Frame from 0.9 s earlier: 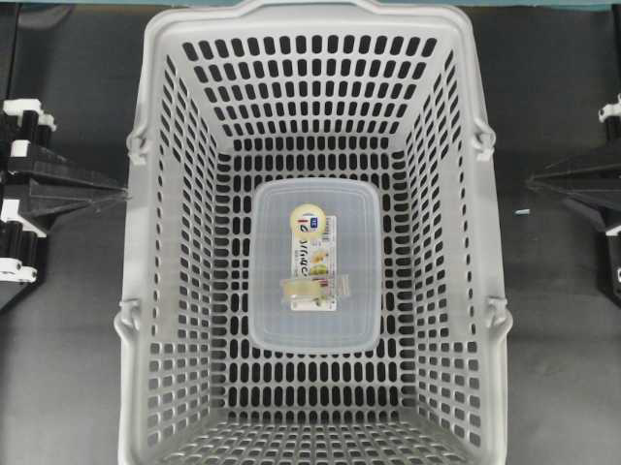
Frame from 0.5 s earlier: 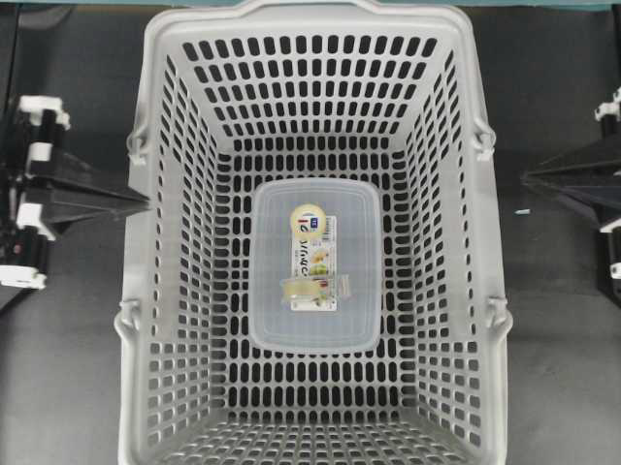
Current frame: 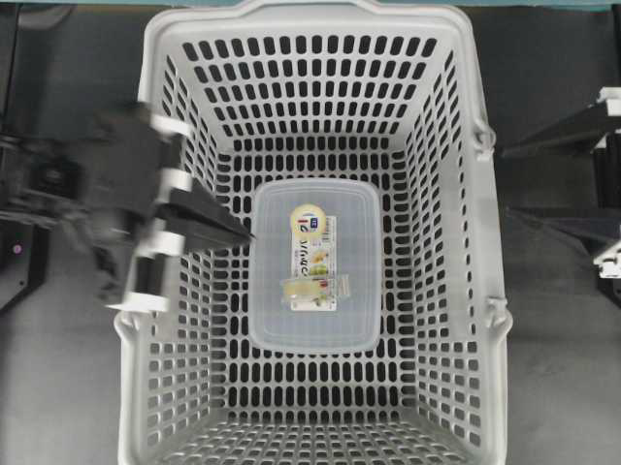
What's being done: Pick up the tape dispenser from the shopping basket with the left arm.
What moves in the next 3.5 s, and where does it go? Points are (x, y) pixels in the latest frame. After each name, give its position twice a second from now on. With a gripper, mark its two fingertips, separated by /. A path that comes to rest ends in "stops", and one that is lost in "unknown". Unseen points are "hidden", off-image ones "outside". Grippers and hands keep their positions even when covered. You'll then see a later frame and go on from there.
clear tape dispenser: (314, 289) (314, 289) (314, 289) (321, 274) (326, 264) (328, 265) stops
left gripper: (253, 235)/(252, 239) (313, 242)/(313, 305) (310, 257)/(309, 308) (311, 251)/(310, 290) (314, 243)/(312, 278) stops
right gripper: (500, 153)/(506, 210) (504, 151)/(508, 213) (510, 150)/(515, 214) (512, 150)/(517, 214) (513, 151)/(519, 215) (515, 154)/(522, 218) (516, 158)/(524, 223) (515, 163)/(525, 229)

